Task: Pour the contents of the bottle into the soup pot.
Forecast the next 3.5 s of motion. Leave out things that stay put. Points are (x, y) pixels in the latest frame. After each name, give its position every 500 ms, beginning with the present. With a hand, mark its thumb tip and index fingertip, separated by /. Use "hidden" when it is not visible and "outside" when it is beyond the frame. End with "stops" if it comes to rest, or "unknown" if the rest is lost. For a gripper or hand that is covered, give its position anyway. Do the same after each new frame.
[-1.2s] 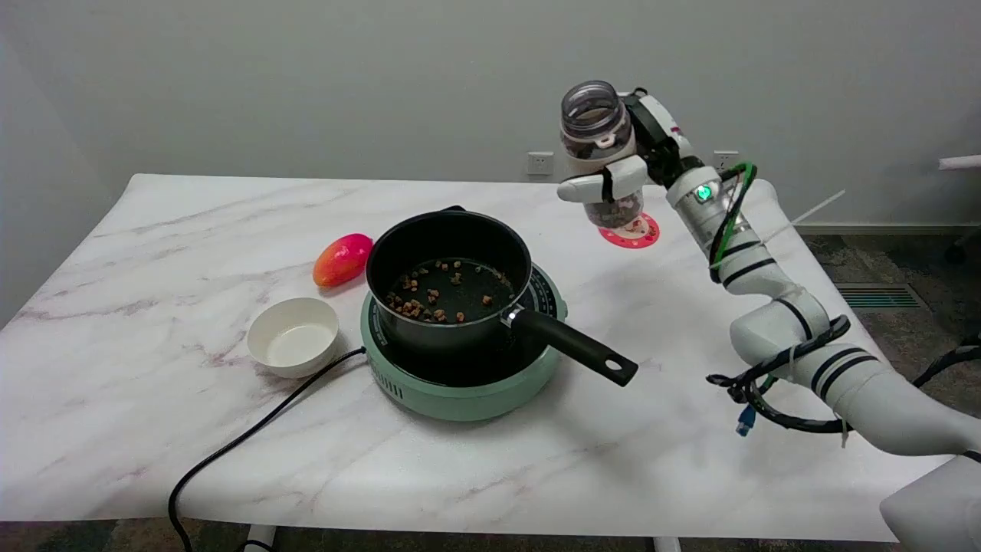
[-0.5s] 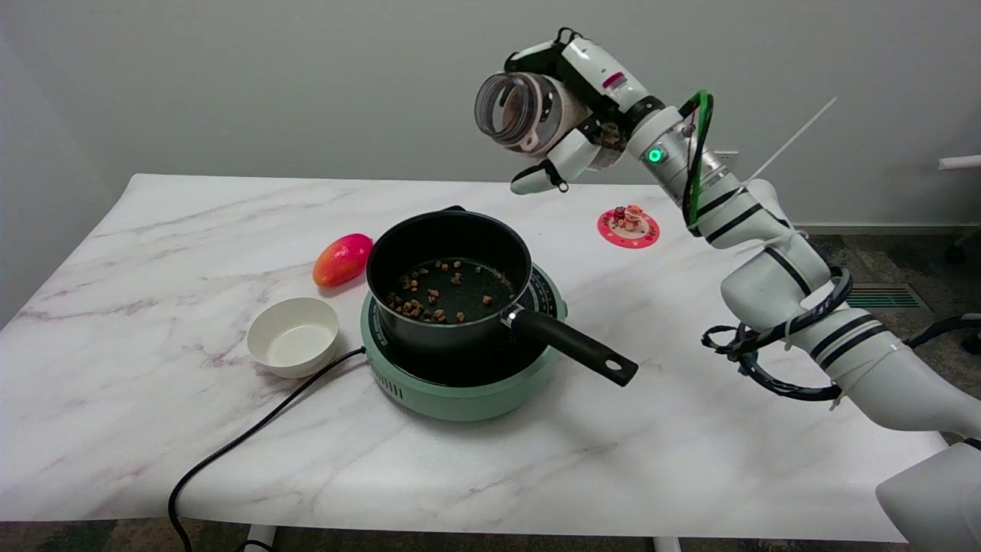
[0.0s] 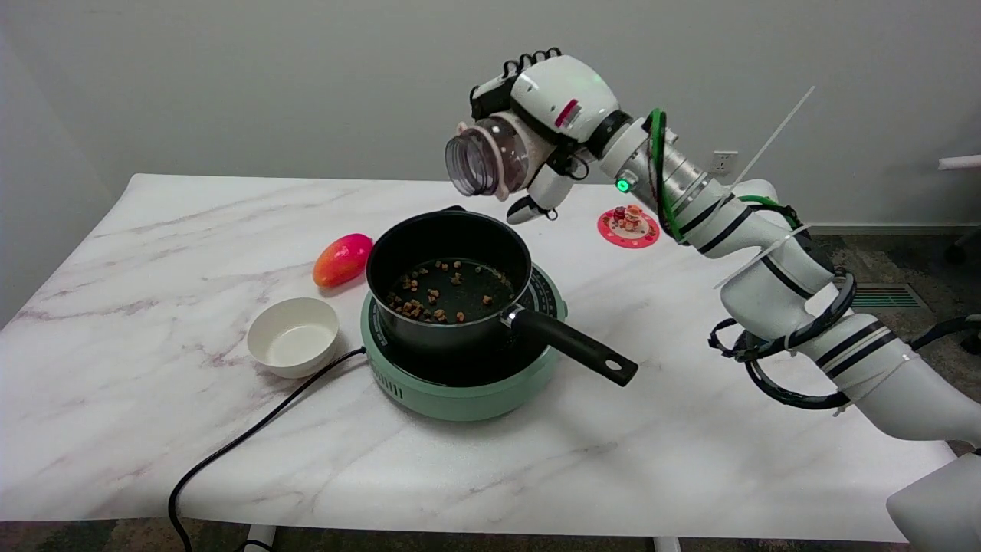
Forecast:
clear bottle with pink collar: (523, 149) (535, 150) (548, 151) (550, 150) (539, 147) (528, 145) (528, 136) (525, 136)
white five-fingered robot hand: (510, 218)/(474, 121) (526, 220)/(479, 133) (542, 223)/(484, 145) (548, 223)/(479, 151) (542, 220)/(467, 153) (536, 217)/(456, 156) (539, 211)/(456, 152) (538, 209)/(453, 153)

